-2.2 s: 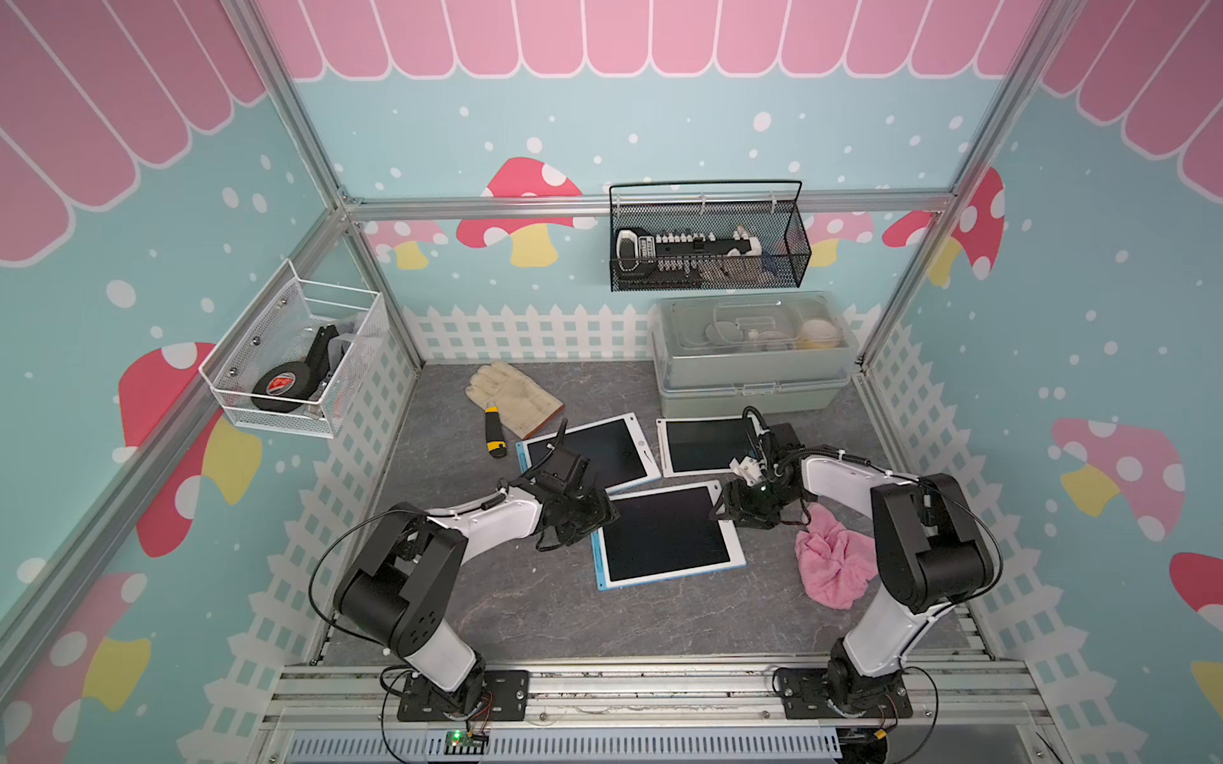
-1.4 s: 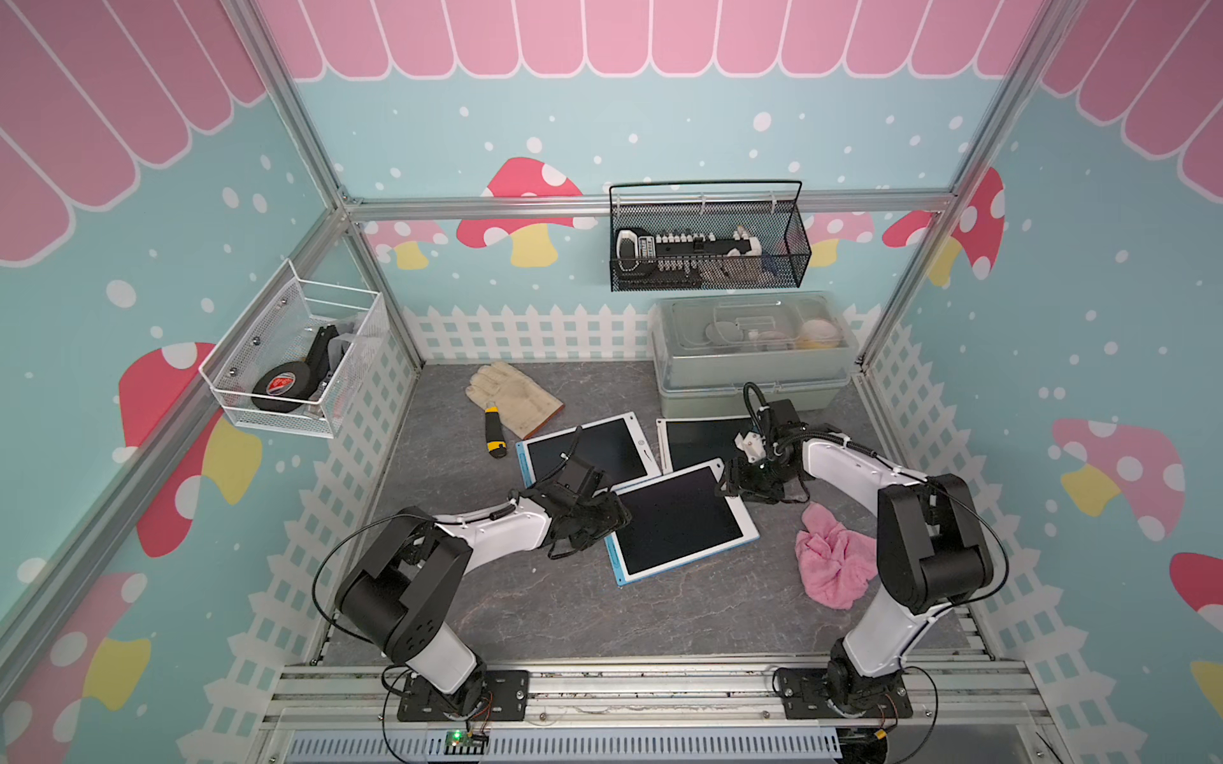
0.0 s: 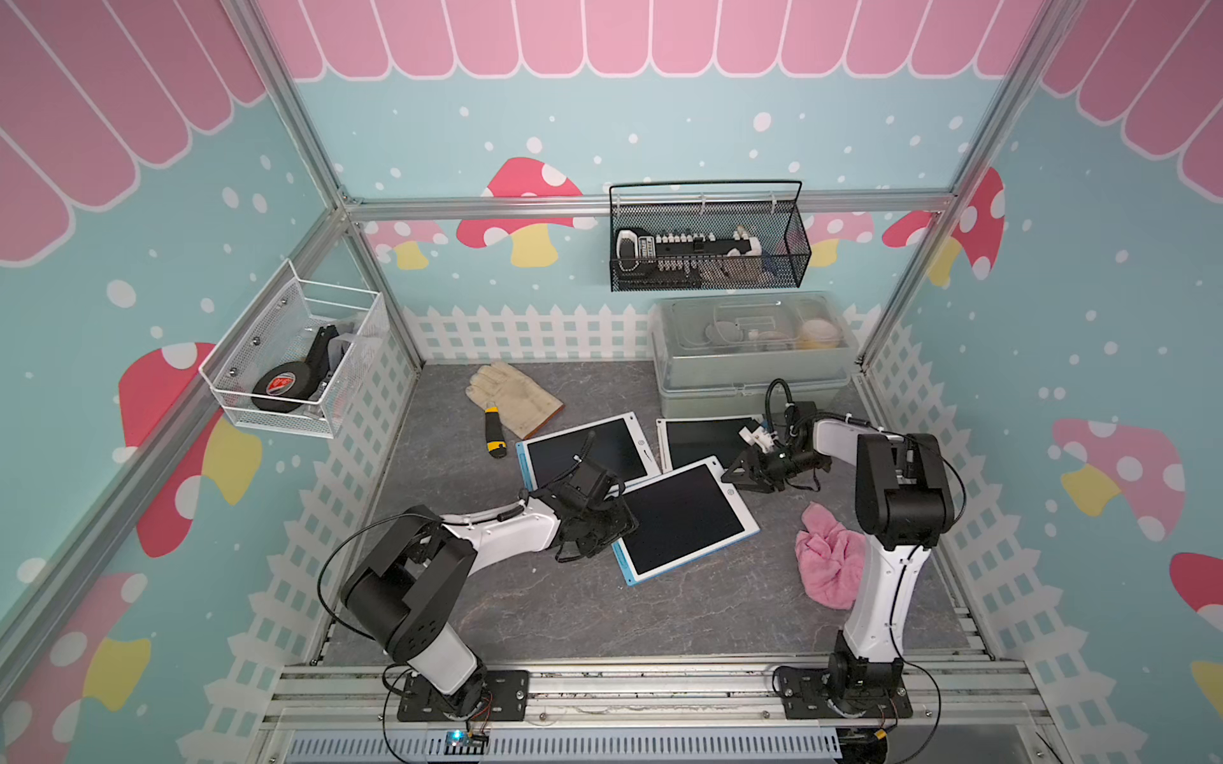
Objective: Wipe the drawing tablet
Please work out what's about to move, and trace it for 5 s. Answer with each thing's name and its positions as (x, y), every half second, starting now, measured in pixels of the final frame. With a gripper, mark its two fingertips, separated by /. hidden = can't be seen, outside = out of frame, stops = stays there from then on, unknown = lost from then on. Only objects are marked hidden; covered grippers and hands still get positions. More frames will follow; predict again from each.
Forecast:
blue drawing tablet: (678, 518) (680, 509) (682, 497) (680, 466) (663, 447) (632, 429) (617, 387) (606, 346) (608, 334) (631, 335) (654, 413)
robot's left gripper: (612, 541)/(637, 524) (613, 532)/(639, 516) (616, 526)/(642, 510) (600, 443)/(614, 405) (610, 442)/(619, 400) (608, 431)/(608, 430) (573, 369)/(573, 368) (568, 345)/(568, 345) (574, 338)/(574, 337) (586, 362)/(579, 336) (521, 448)/(541, 411)
robot's right gripper: (721, 480)/(731, 487) (723, 478)/(728, 482) (707, 470)/(708, 470) (711, 437)/(713, 437) (667, 459)/(668, 456) (647, 460)/(649, 453) (698, 387)/(758, 351) (676, 372)/(692, 390) (651, 363)/(652, 379) (642, 361)/(642, 363) (693, 394)/(694, 395)

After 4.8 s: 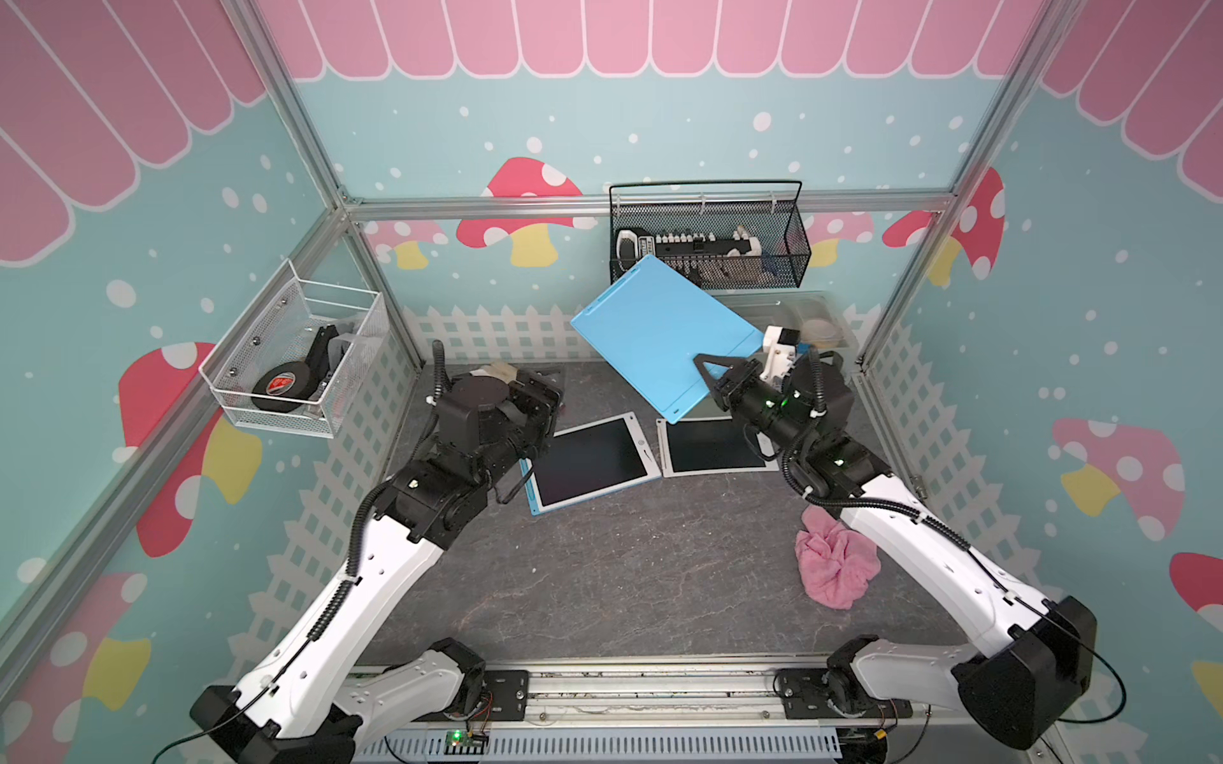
blue drawing tablet: (665, 336) (638, 527) (631, 563) stops
pink cloth: (837, 558) (837, 558) (837, 558) (837, 558) (834, 558) (818, 547) (762, 530) (709, 519) (655, 515) (663, 516) (643, 546)
robot's left gripper: (557, 408)/(565, 370) (526, 479)/(556, 450) (554, 538)/(587, 519) (554, 561)/(587, 542) (556, 576)/(588, 558) (546, 582)/(571, 567) (547, 587)/(569, 576) (556, 584)/(567, 578) stops
robot's right gripper: (694, 358)/(694, 359) (679, 514)/(680, 515) (671, 545)/(671, 546) (691, 528)/(714, 536) (806, 516)/(848, 535) (810, 553)/(812, 554) (676, 524)/(677, 524) (646, 523)/(647, 523) (624, 517)/(626, 517) (688, 518)/(690, 518) (675, 548)/(676, 548)

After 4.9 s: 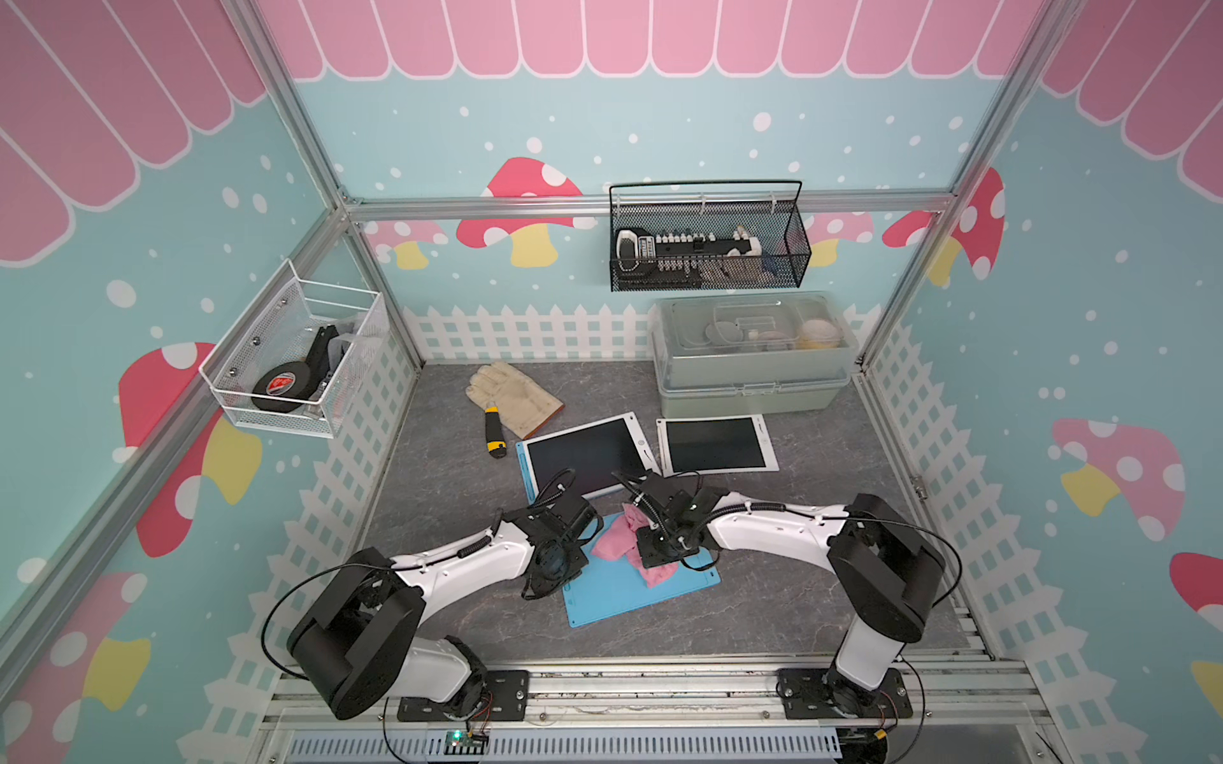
pink cloth: (634, 542) (664, 557) (650, 562) (651, 542) (628, 530) (621, 521) (617, 514) (628, 504) (620, 528) (590, 562) (600, 569)
robot's left gripper: (562, 580)/(569, 575) (564, 578)/(571, 573) (565, 576)/(571, 571) (565, 573)/(571, 570) (567, 569)/(571, 566) (568, 566)/(571, 564) (566, 566)/(569, 564) (553, 529)/(562, 522) (554, 540)/(565, 533) stops
robot's right gripper: (649, 553)/(651, 552) (651, 568)/(652, 568) (698, 559)/(700, 559) (643, 553)/(645, 553) (596, 549)/(598, 548) (619, 522)/(620, 522) (614, 515)/(615, 515) (625, 507)/(626, 507) (623, 538)/(624, 538) (569, 569)/(571, 569) (619, 564)/(620, 564)

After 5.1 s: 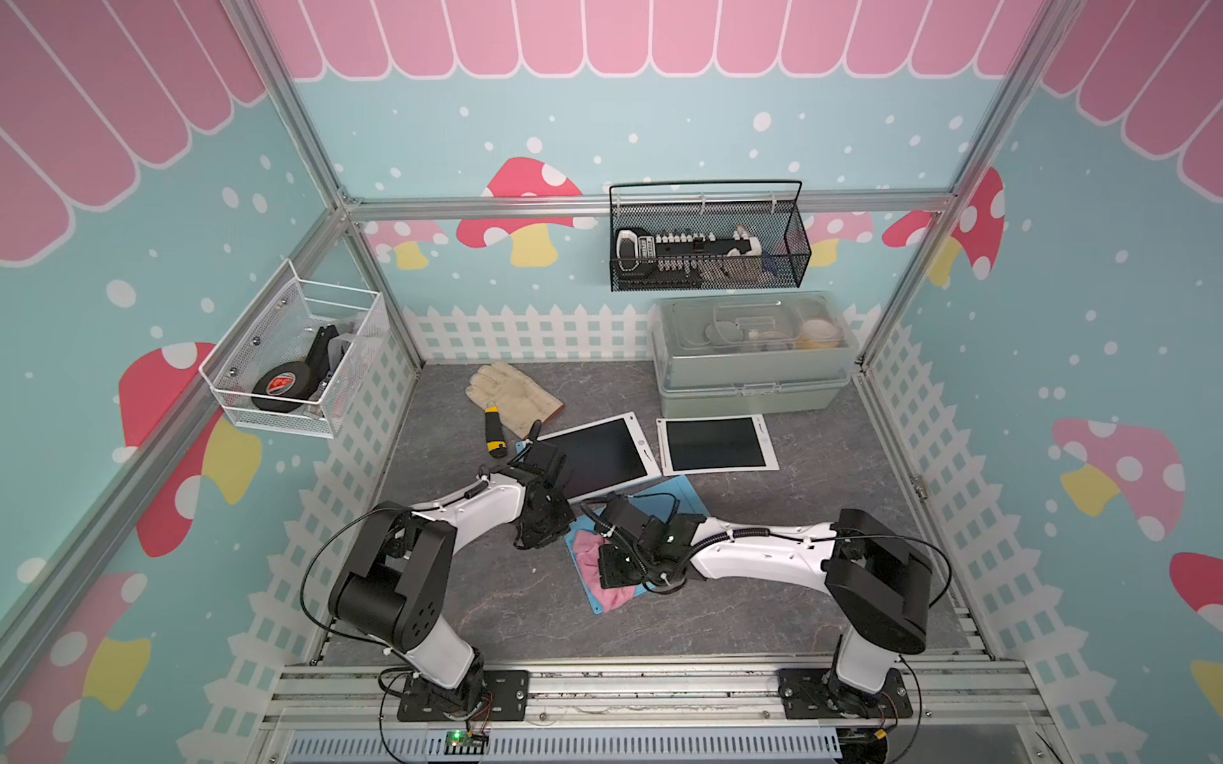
pink cloth: (604, 569) (600, 571) (642, 567) (644, 573) (661, 566) (636, 541) (598, 550) (600, 560) (652, 533) (814, 533) (810, 533)
robot's left gripper: (558, 537)/(565, 532) (568, 535)/(578, 529) (569, 534)/(576, 529) (569, 534)/(577, 530) (571, 533)/(578, 530) (572, 532)/(579, 529) (572, 532)/(579, 529) (573, 531)/(580, 528) (575, 530)/(581, 527) (570, 531)/(581, 525) (566, 514)/(583, 503)
robot's right gripper: (606, 570)/(607, 570) (597, 575)/(598, 575) (675, 580)/(676, 580) (612, 601)/(614, 601) (655, 590)/(657, 590) (652, 549)/(653, 549) (604, 554)/(605, 554) (598, 557)/(599, 557) (656, 540)/(657, 540) (815, 533)/(816, 534) (813, 532)/(814, 532)

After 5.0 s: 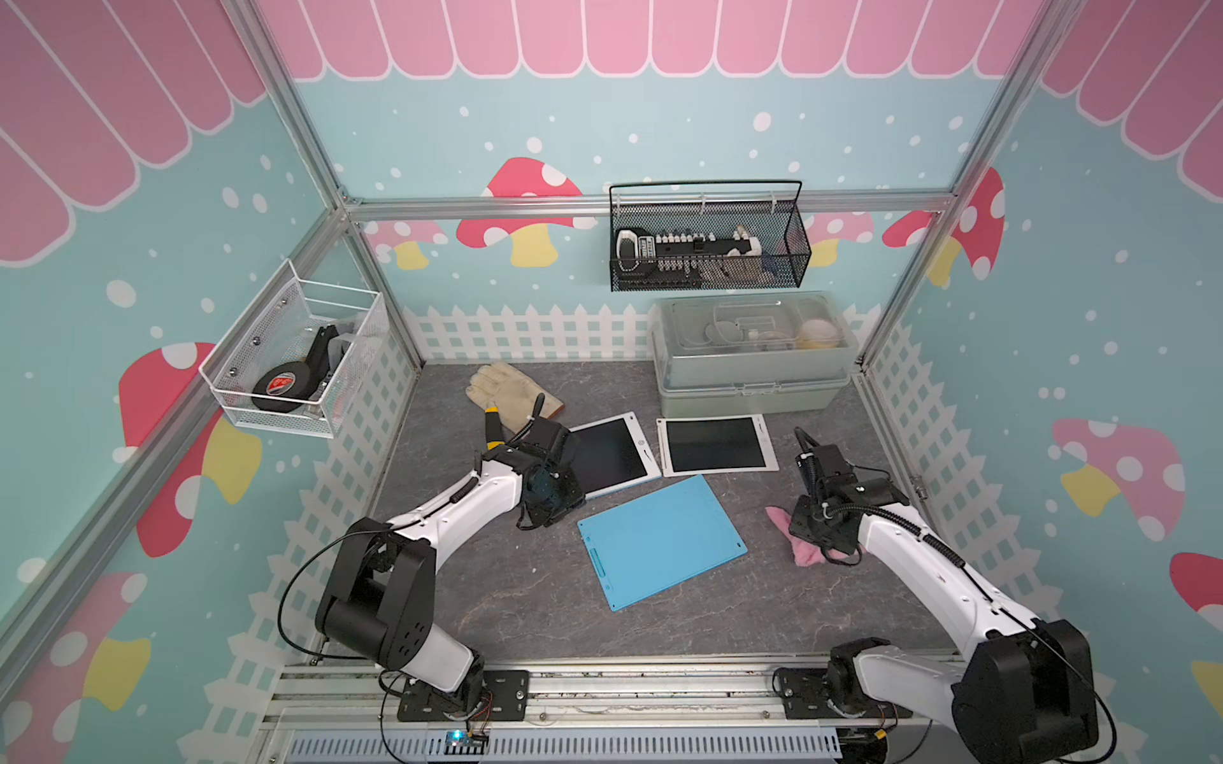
blue drawing tablet: (661, 542) (661, 542) (661, 542) (658, 542) (654, 542) (654, 542) (654, 542) (654, 542) (654, 542) (697, 534) (741, 527)
pink cloth: (810, 533) (736, 510) (698, 488) (766, 497) (793, 484) (785, 514) (701, 506) (804, 523) (793, 483) (794, 472) (795, 461)
robot's left gripper: (566, 514)/(583, 503) (598, 547)/(615, 539) (596, 551)/(610, 544) (593, 550)/(607, 543) (581, 543)/(605, 532) (567, 556)/(589, 542) (598, 556)/(619, 547) (595, 555)/(617, 545) (560, 549)/(582, 536) (597, 554)/(617, 544) (666, 535)/(685, 528)
robot's right gripper: (813, 532)/(814, 532) (669, 493)/(670, 493) (707, 495)/(708, 495) (794, 488)/(795, 489) (753, 489)/(755, 489) (777, 507)/(779, 507) (693, 503)/(694, 503) (790, 514)/(791, 515) (798, 487)/(799, 487) (784, 473)/(785, 473) (794, 465)/(795, 465)

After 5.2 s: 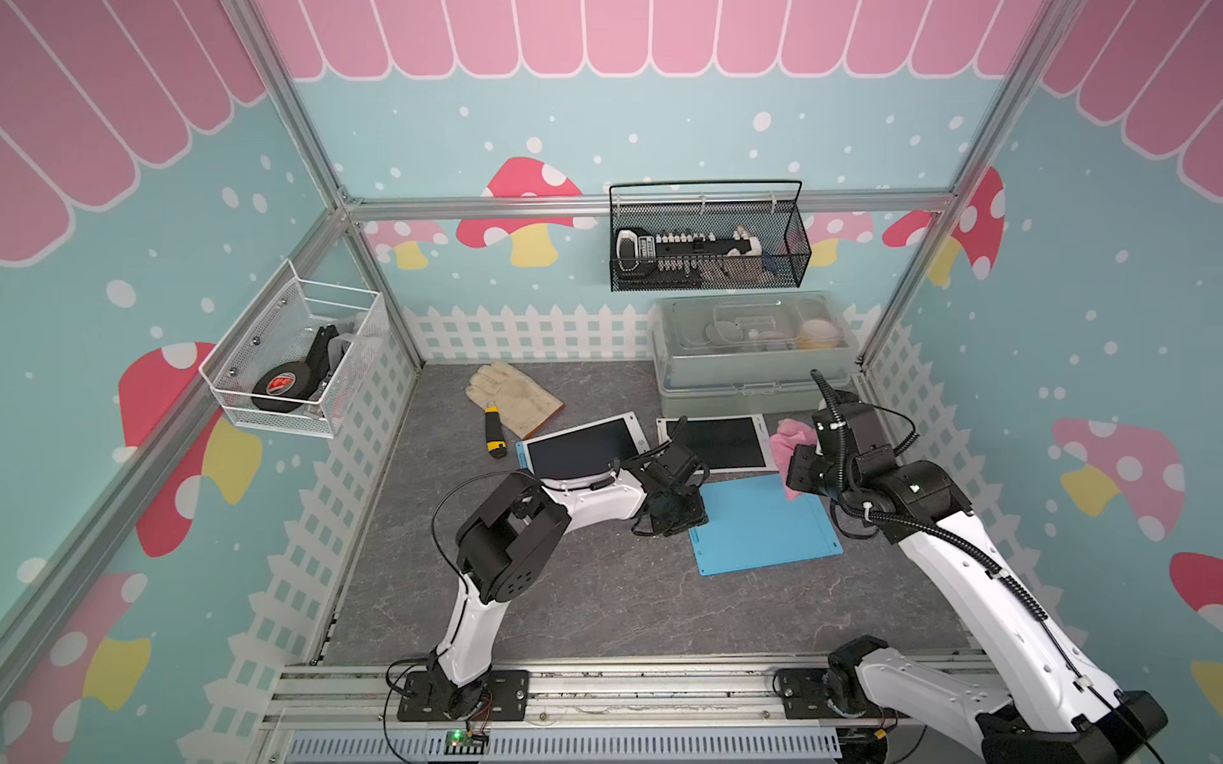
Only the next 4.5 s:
pink cloth: (795, 456) (774, 482) (753, 507) (771, 565) (779, 580) stops
blue drawing tablet: (589, 462) (589, 462) (589, 462) (589, 462) (589, 462) (589, 462) (589, 462) (589, 470) (589, 483) (589, 493)
robot's left gripper: (688, 527)/(707, 521) (694, 524)/(718, 515) (568, 516)/(589, 499) (542, 542)/(563, 524) (536, 537)/(557, 519) (512, 517)/(530, 495) (512, 499)/(526, 477) (515, 490)/(529, 469) (520, 482)/(534, 462) (521, 521)/(536, 499)
robot's right gripper: (803, 461)/(804, 461) (802, 464)/(804, 465) (756, 502)/(757, 503) (784, 571)/(785, 572) (781, 586)/(805, 595) (707, 482)/(738, 484) (624, 435)/(652, 435) (620, 436)/(648, 436) (613, 435)/(639, 437) (623, 476)/(650, 480)

